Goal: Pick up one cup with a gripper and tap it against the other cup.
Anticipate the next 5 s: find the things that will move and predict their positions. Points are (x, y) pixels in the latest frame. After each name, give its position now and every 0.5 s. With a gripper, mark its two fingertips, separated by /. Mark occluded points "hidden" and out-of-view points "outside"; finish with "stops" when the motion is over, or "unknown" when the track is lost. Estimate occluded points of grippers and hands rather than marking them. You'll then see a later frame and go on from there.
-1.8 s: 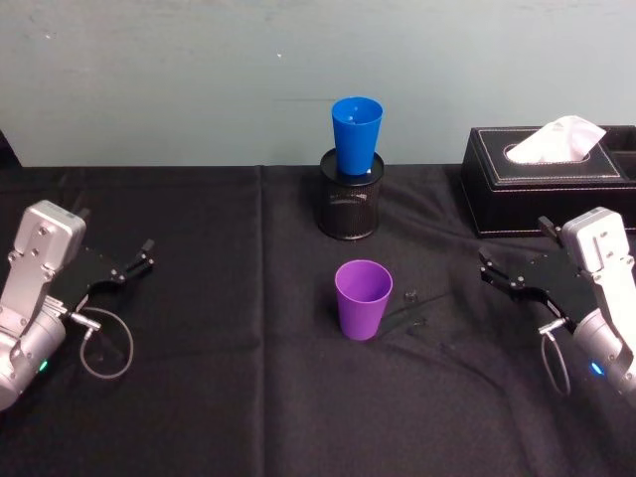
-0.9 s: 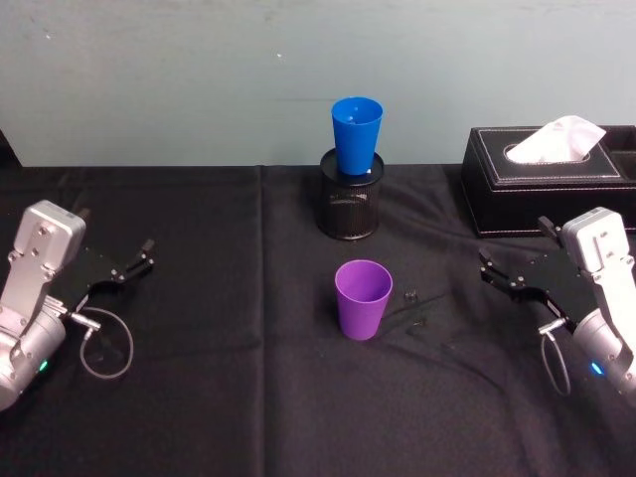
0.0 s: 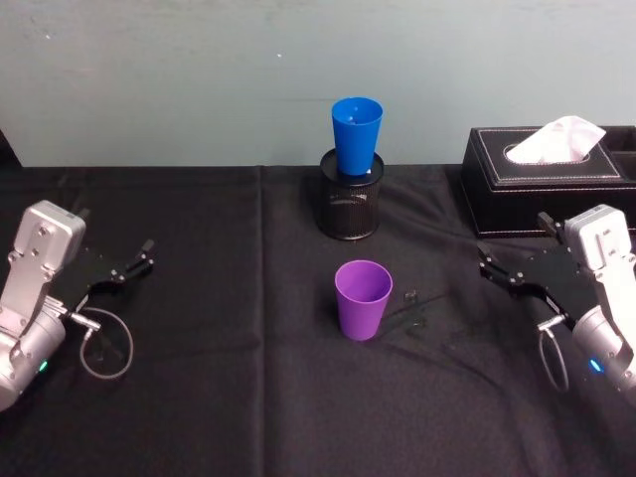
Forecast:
purple cup: (363, 298) (363, 298) (363, 298) (363, 298) (362, 298) (362, 297) (362, 297) (362, 297) (363, 291) (367, 254) (369, 210)
robot's right gripper: (484, 249)/(541, 219) (472, 246)/(530, 216) (423, 323)/(470, 283) (375, 335)/(418, 294) (352, 317)/(394, 277) (335, 304)/(377, 266) (331, 298)/(373, 262) (334, 295)/(370, 264) (336, 292)/(367, 265) (339, 250)/(373, 222) (339, 196)/(376, 170)

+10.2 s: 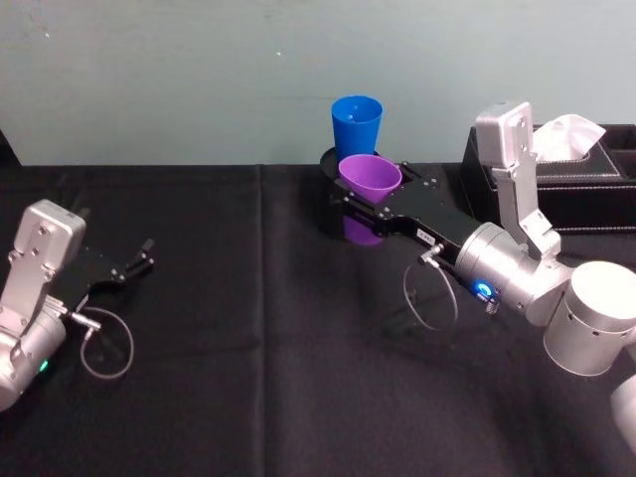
purple cup: (369, 197) (365, 180) (364, 167) (365, 157) (366, 150) stops
robot's right gripper: (339, 188)/(375, 165) (339, 168)/(375, 150) (337, 152)/(372, 136) (338, 136)/(374, 121) stops

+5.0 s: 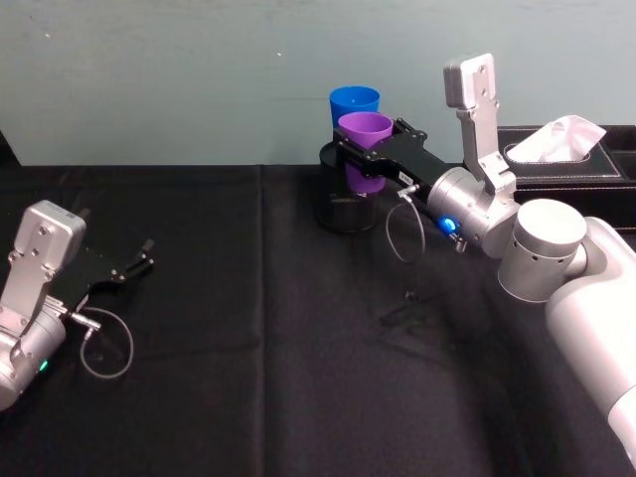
purple cup: (366, 150) (362, 157) (356, 215) (360, 267) (357, 286) (356, 287) (358, 289) stops
robot's right gripper: (338, 135)/(374, 120) (334, 142)/(370, 126) (327, 201)/(362, 181) (332, 253)/(366, 233) (329, 274)/(364, 253) (326, 279)/(367, 254) (326, 275)/(373, 246) (335, 243)/(385, 216) (403, 208)/(460, 197) (422, 238)/(479, 231) (422, 239)/(478, 232)

